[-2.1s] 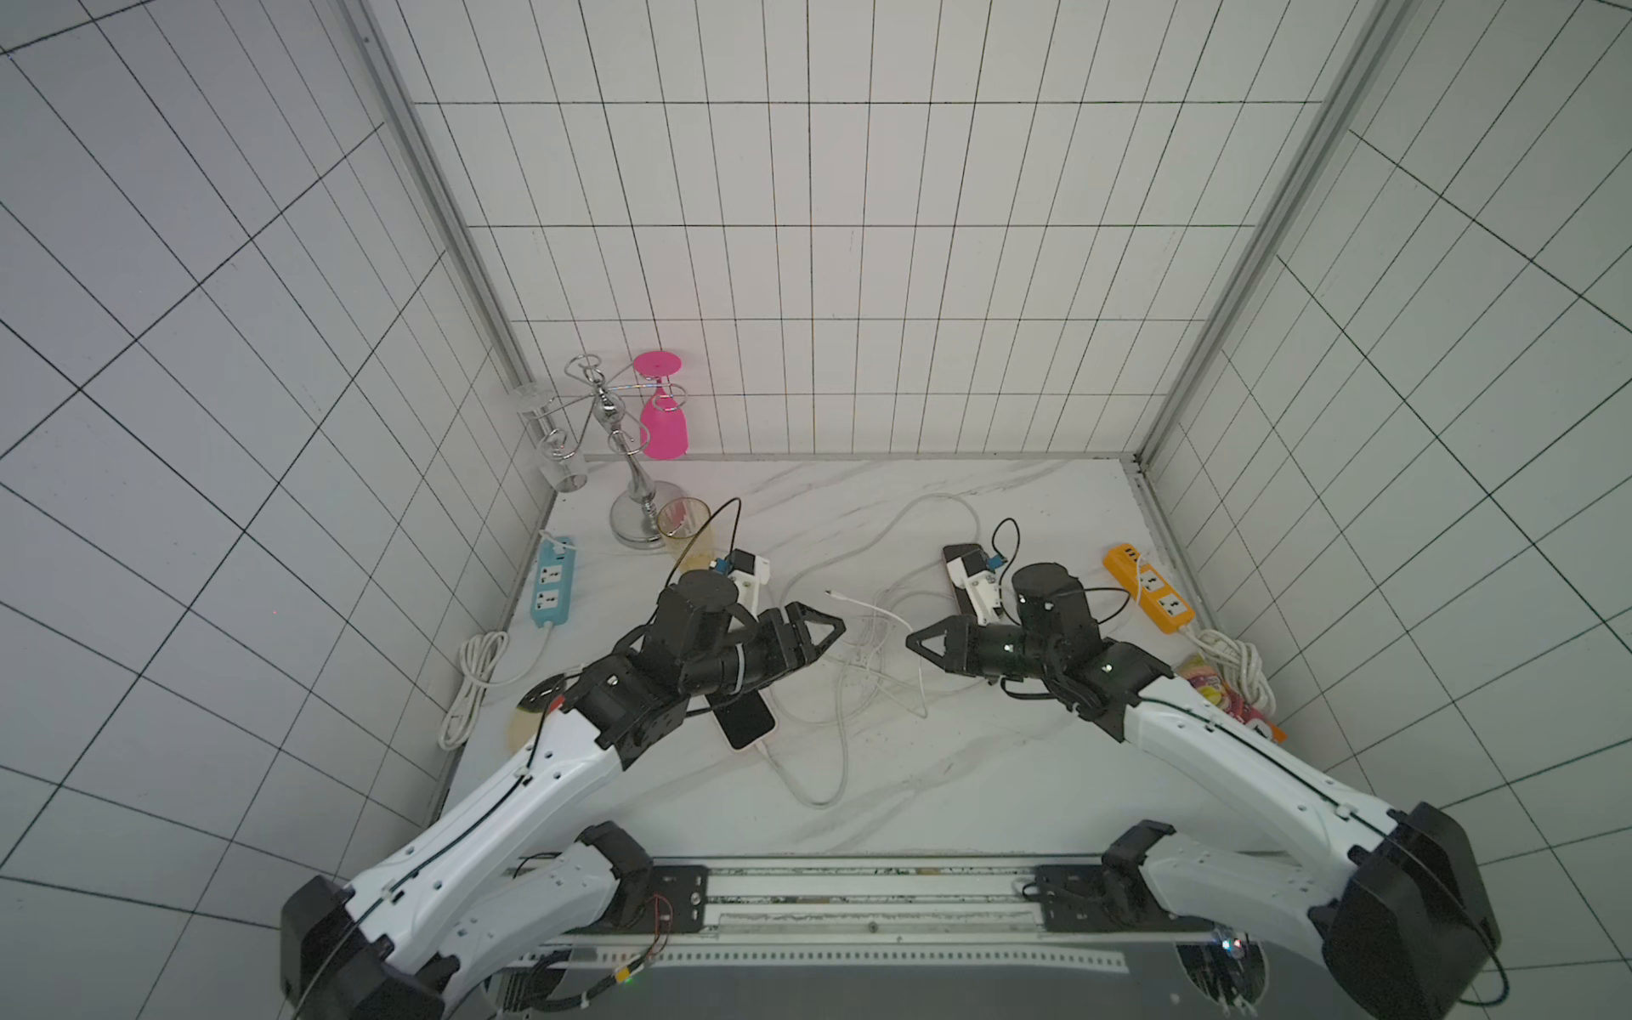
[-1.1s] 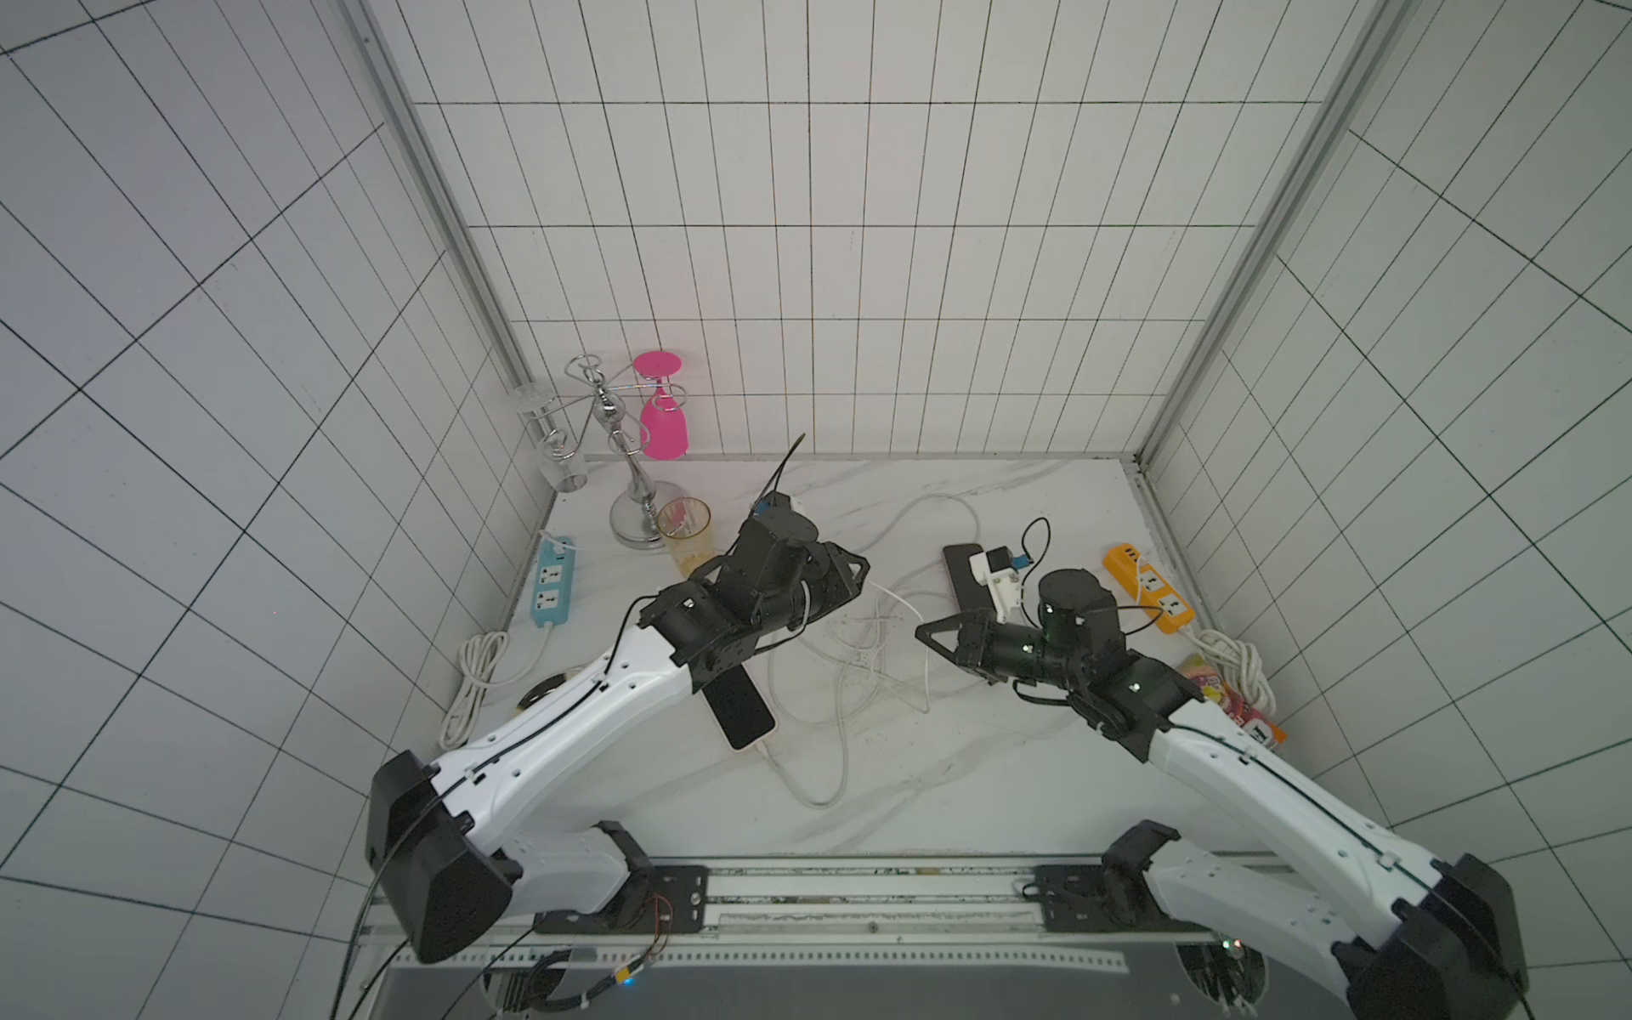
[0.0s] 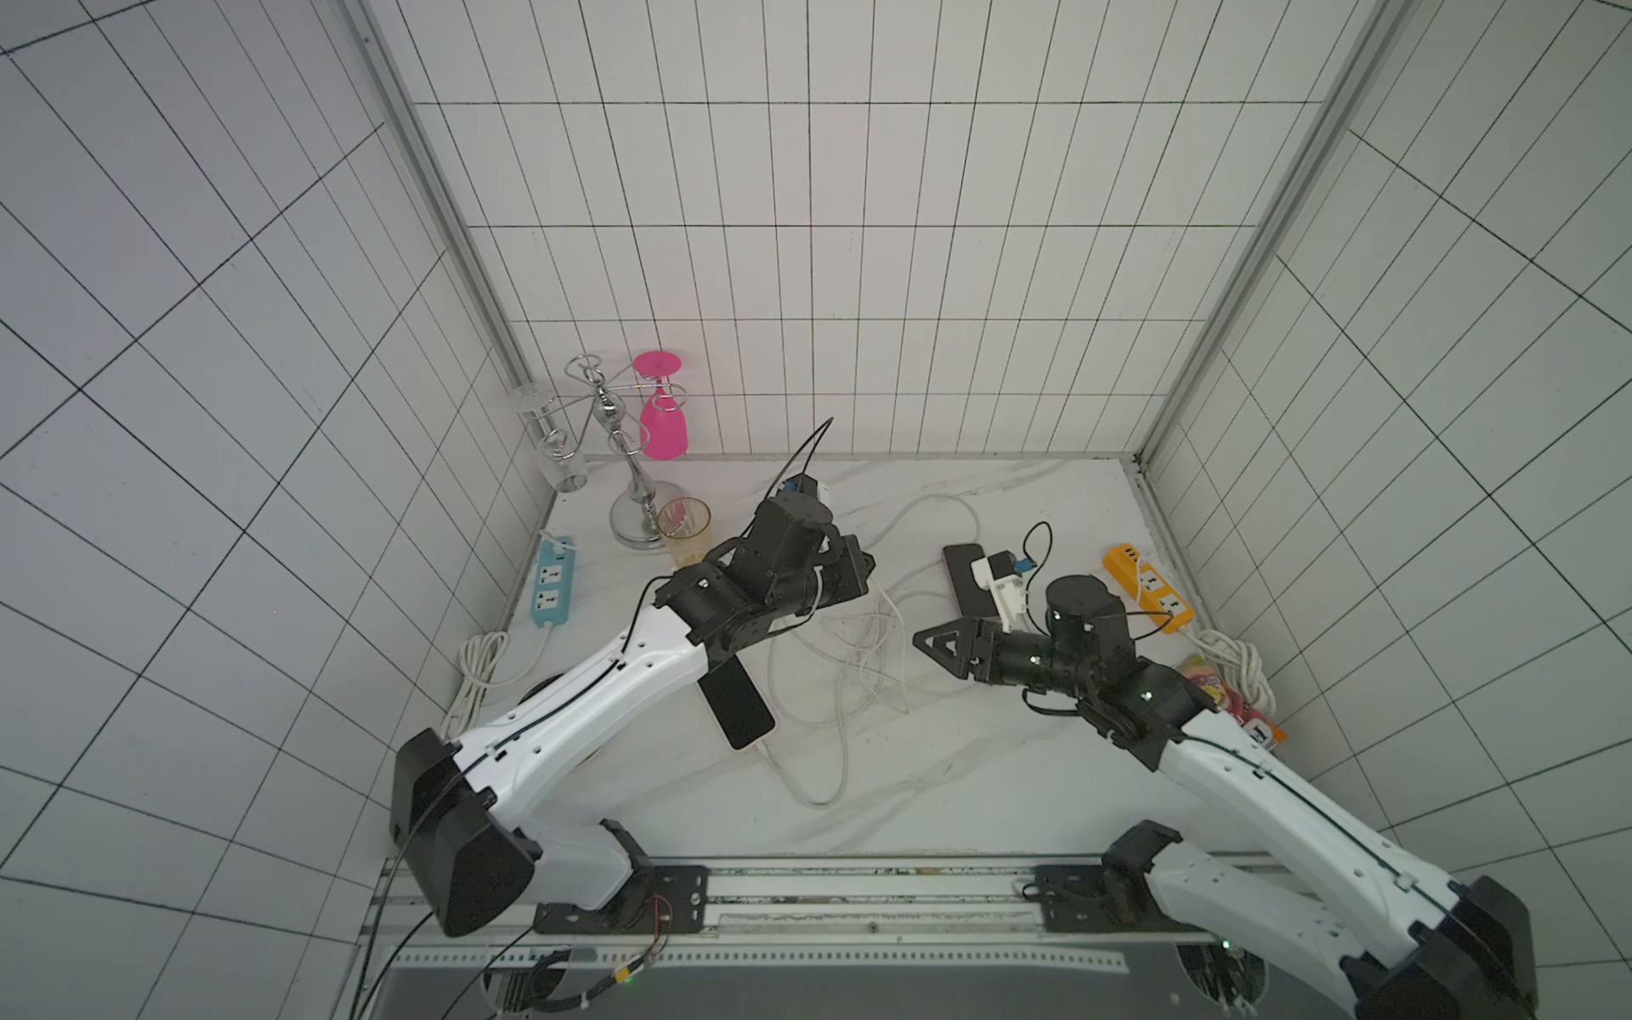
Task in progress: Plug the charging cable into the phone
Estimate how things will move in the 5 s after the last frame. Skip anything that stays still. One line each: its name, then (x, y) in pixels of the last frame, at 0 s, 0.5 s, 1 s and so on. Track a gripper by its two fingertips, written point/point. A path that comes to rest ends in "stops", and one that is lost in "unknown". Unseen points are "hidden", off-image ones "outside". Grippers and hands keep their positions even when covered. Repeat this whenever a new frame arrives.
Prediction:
robot's left gripper: (867, 565)/(871, 564) (881, 583)/(884, 585) (907, 617)/(909, 619) (904, 610)/(921, 624) (894, 610)/(915, 625) (907, 595)/(918, 601) (913, 598)/(917, 601) (911, 605)/(914, 607) (873, 622)/(876, 626) (856, 642)/(858, 646) (860, 672)/(863, 675)
robot's right gripper: (915, 637)/(934, 642) (917, 657)/(929, 635) (902, 654)/(904, 640) (897, 646)/(897, 644) (894, 632)/(895, 631) (893, 630)/(894, 629) (893, 629)/(894, 628) (896, 638)/(900, 625) (943, 630)/(950, 612) (957, 589)/(978, 588) (974, 583)/(1017, 595)

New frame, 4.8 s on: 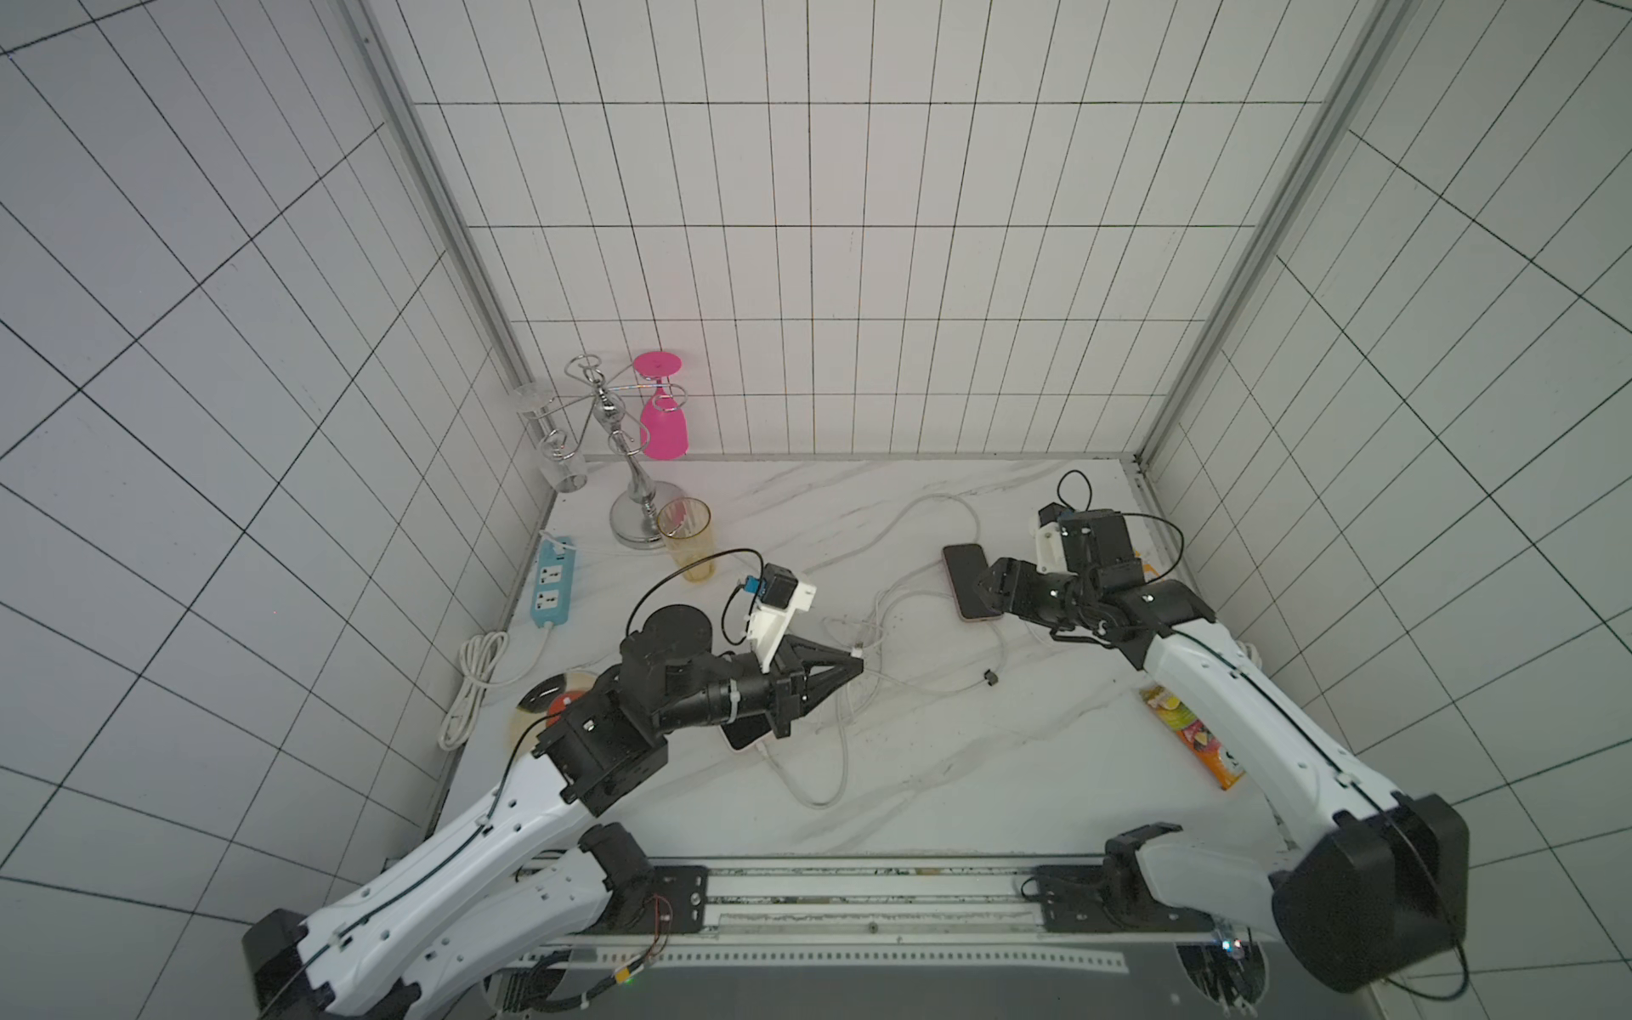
black phone with pink case: (972, 579) (972, 579) (972, 579) (972, 579) (974, 579) (979, 541) (1010, 558) (988, 588) stops
robot's left gripper: (858, 660)/(860, 663) (858, 679)/(860, 681) (855, 681)/(858, 683) (854, 682)/(856, 684) (855, 685)/(857, 687) (848, 676)/(851, 678) (879, 660)/(882, 661) (932, 661)/(935, 663) (940, 669)/(943, 671) stops
robot's right gripper: (976, 583)/(1014, 595) (959, 572)/(1009, 580) (951, 569)/(1002, 572) (951, 578)/(998, 579) (952, 581)/(995, 580) (957, 544)/(1001, 550) (996, 535)/(1033, 566) (972, 567)/(1010, 598) (965, 573)/(1006, 602) stops

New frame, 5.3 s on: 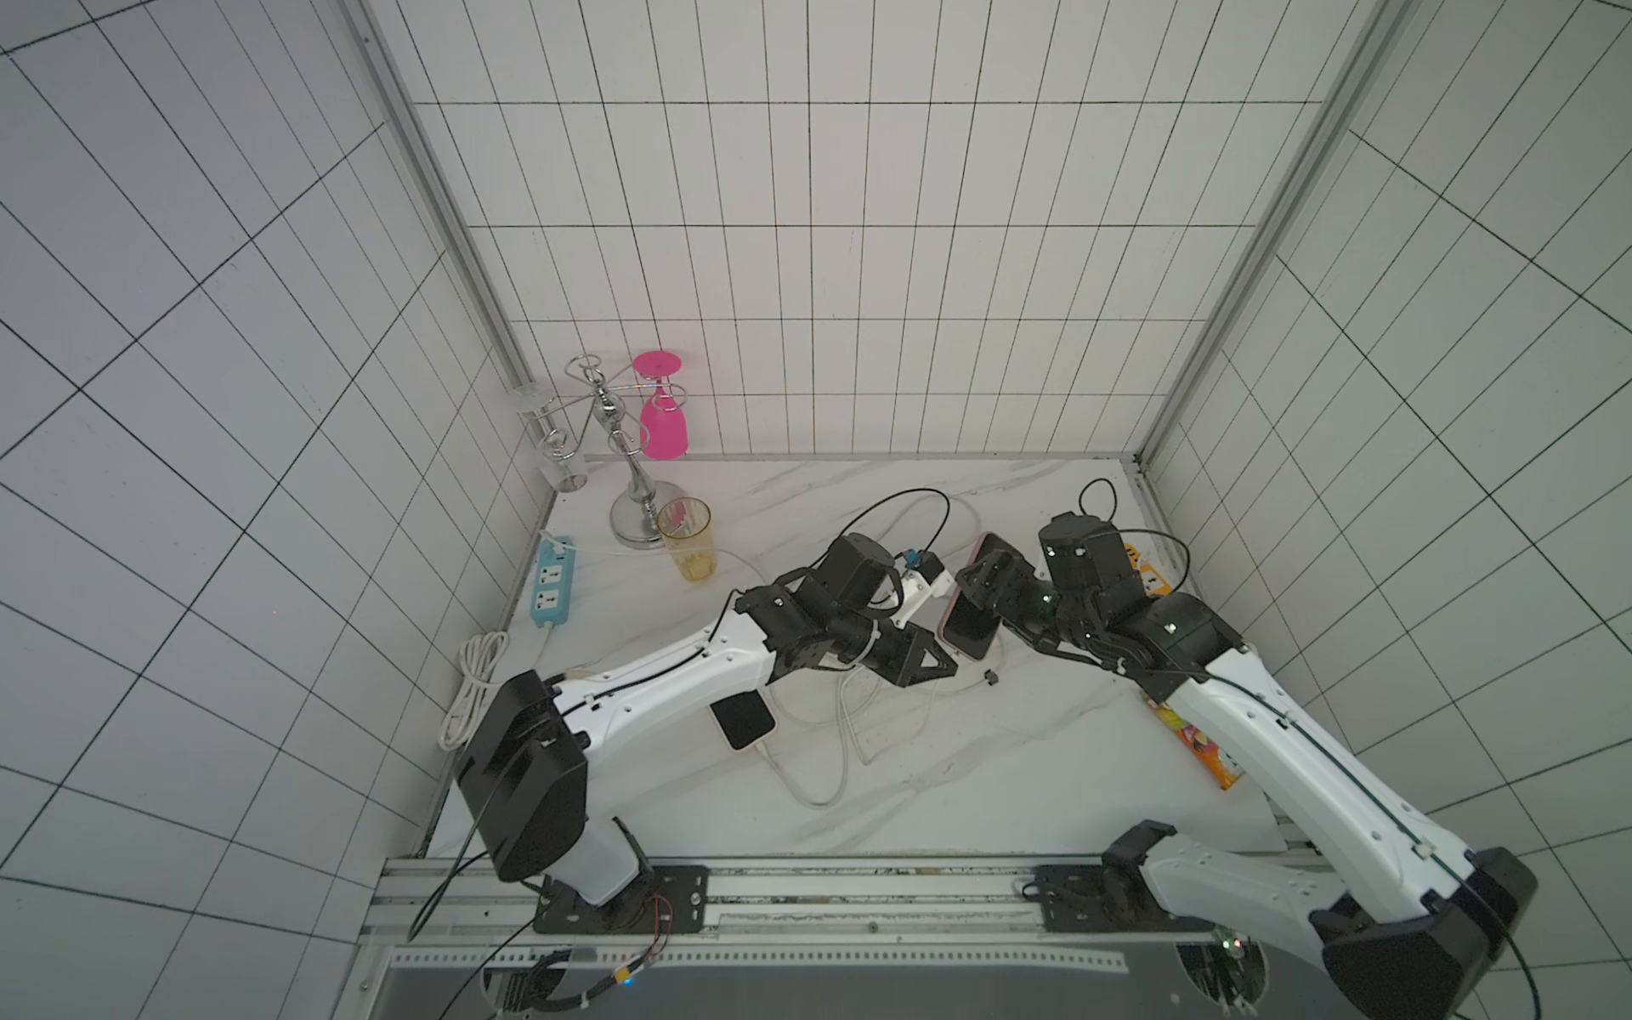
robot's left gripper: (951, 669)/(953, 671) (951, 670)/(954, 672) (950, 667)/(954, 668) (947, 662)/(951, 663) (944, 662)/(947, 663) (935, 660)/(938, 661) (928, 665)/(931, 667) stops
robot's right gripper: (959, 577)/(999, 608) (961, 581)/(1000, 612) (963, 580)/(1003, 611) (964, 579)/(1003, 611) (960, 580)/(1000, 612) (956, 583)/(994, 615) (950, 590)/(988, 621) (950, 589)/(985, 621) (944, 590)/(979, 622) stops

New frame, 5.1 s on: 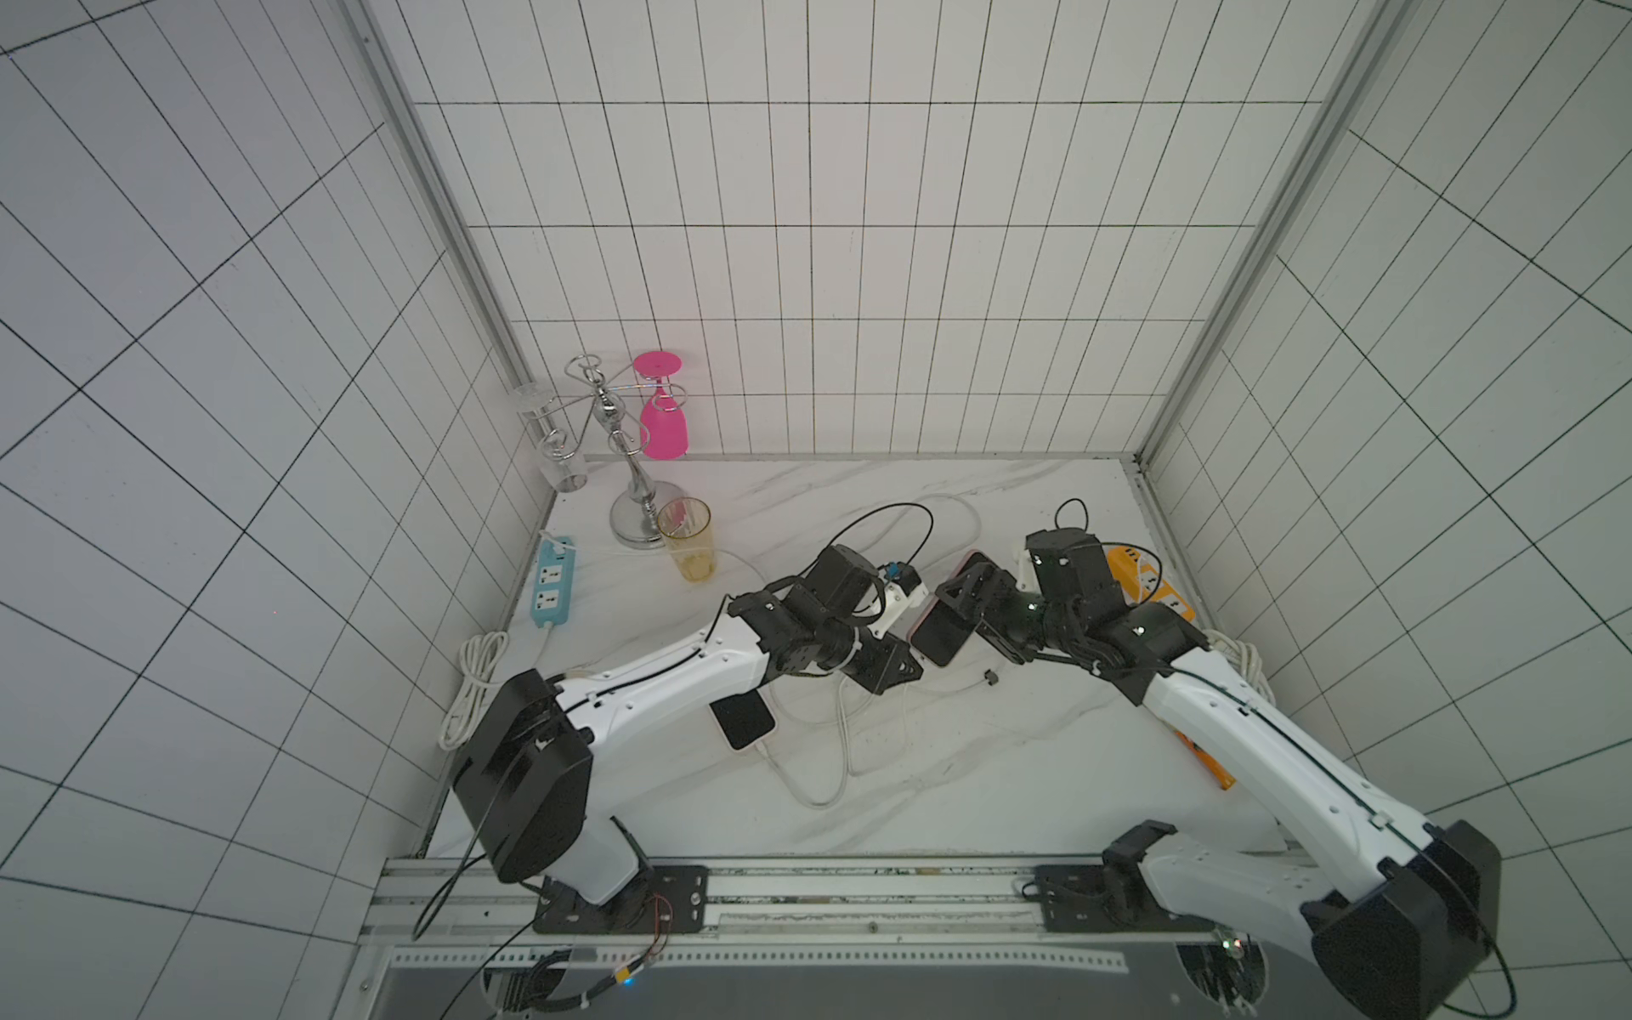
black phone with pink case: (954, 609) (952, 609) (952, 611) (956, 615) (958, 619) (959, 620) (959, 620) (960, 617) (961, 613) (969, 624) (965, 660)
robot's right gripper: (936, 595)/(969, 627) (935, 593)/(967, 626) (939, 593)/(969, 628) (944, 593)/(973, 628) (942, 602)/(973, 637) (944, 602)/(975, 636) (942, 603)/(973, 637) (938, 604)/(969, 636) (937, 598)/(970, 631) (954, 604)/(990, 636) (943, 654)/(989, 671)

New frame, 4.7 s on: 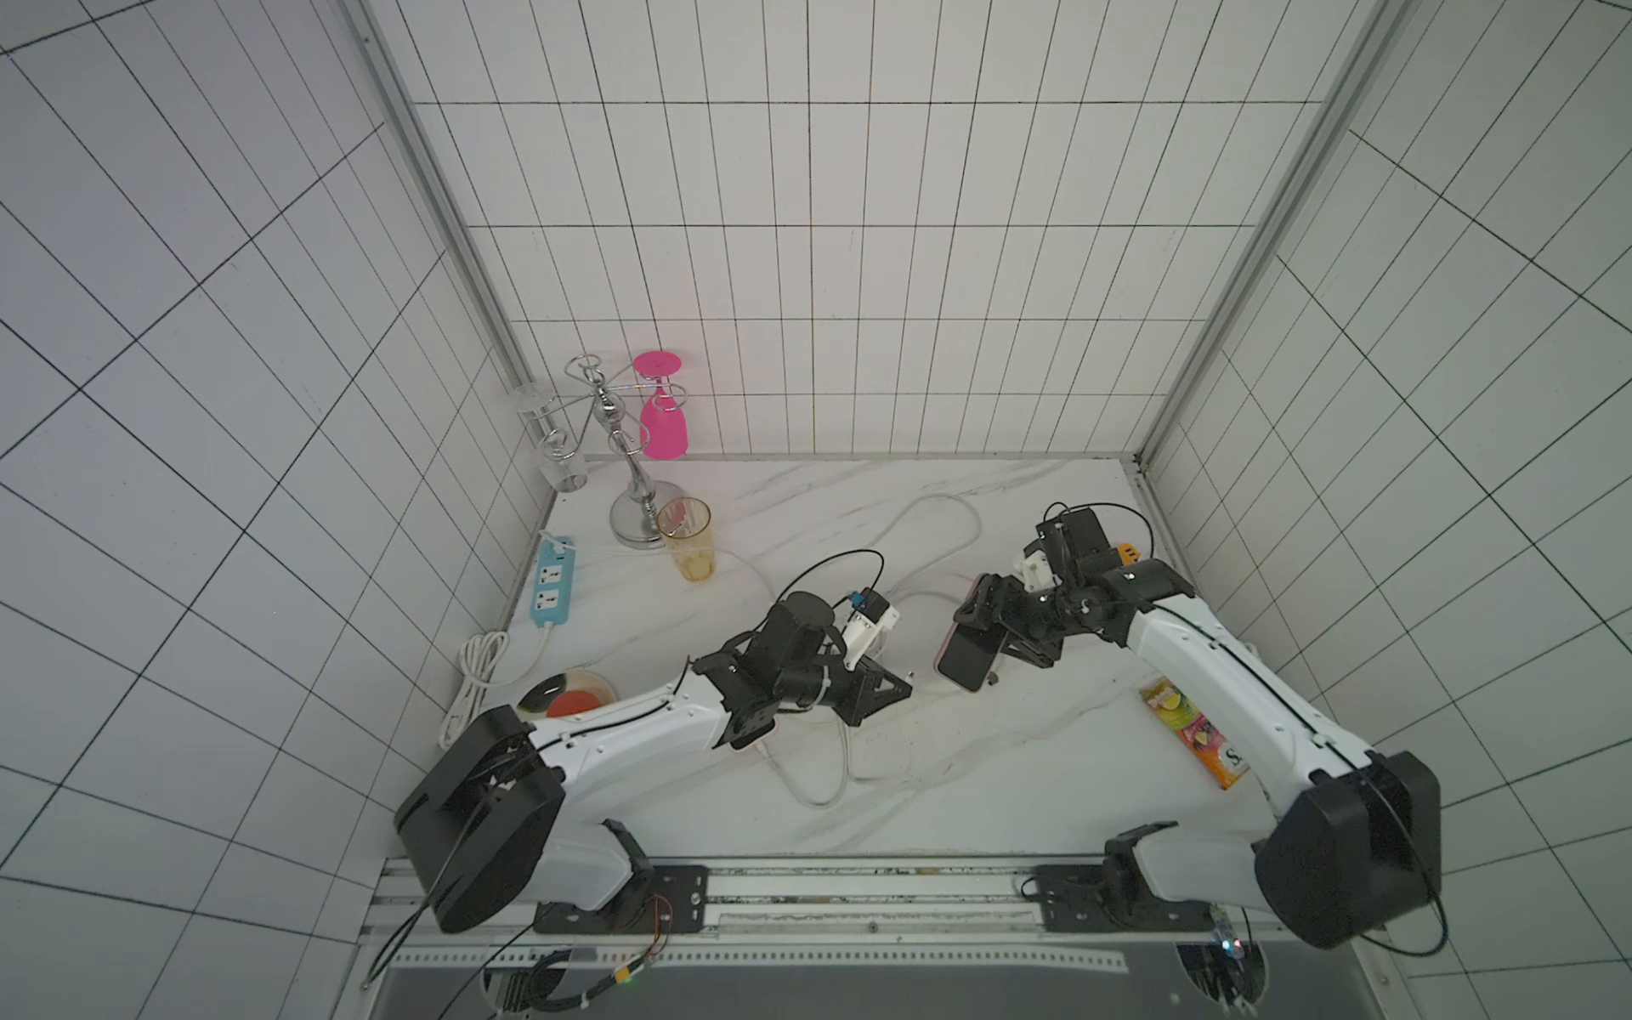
black phone with pink case: (974, 632) (959, 678) (952, 680) (951, 634) (948, 662) (946, 678) stops
robot's left gripper: (905, 689)/(908, 691) (900, 676)/(902, 677) (896, 671)/(899, 672) (894, 661)/(897, 662) stops
robot's right gripper: (958, 618)/(997, 646) (936, 673)/(983, 685) (927, 683)/(974, 689) (931, 616)/(971, 615) (927, 669)/(972, 671) (917, 672)/(978, 670) (916, 639)/(953, 634) (890, 690)/(899, 675) (874, 691)/(875, 690) (882, 712)/(882, 710) (884, 733)/(884, 732)

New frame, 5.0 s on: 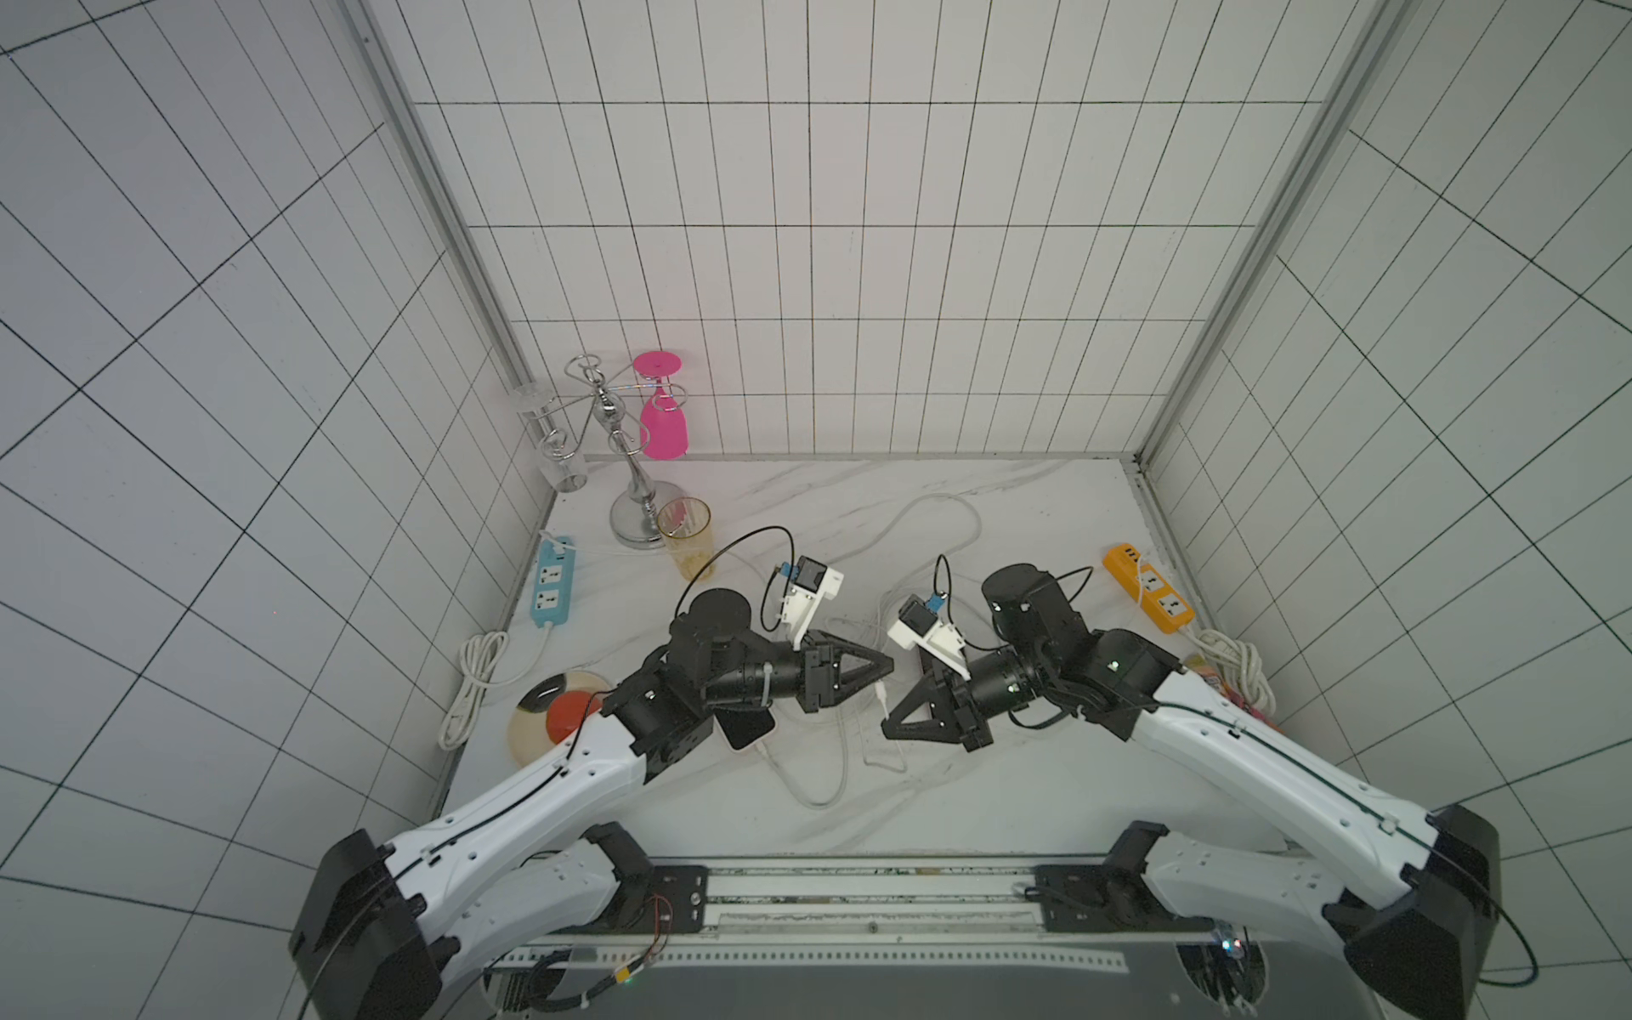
robot's left gripper: (884, 659)/(891, 665) (884, 669)/(890, 674) (881, 672)/(887, 677) (881, 676)/(885, 679) (881, 679)/(883, 681) (879, 675)/(880, 677) (880, 671)/(882, 673) (881, 669)/(883, 670) (859, 653)/(882, 675) (799, 614)/(852, 591) (904, 662)/(969, 653)
robot's right gripper: (884, 733)/(884, 732) (885, 736)/(885, 734) (885, 734)/(885, 733) (883, 734)/(883, 732) (882, 741)/(885, 723) (889, 715)/(888, 692) (878, 699)/(877, 688) (876, 697)/(875, 691) (877, 695)/(877, 693) (977, 679)/(981, 680) (1025, 725)/(1030, 728)

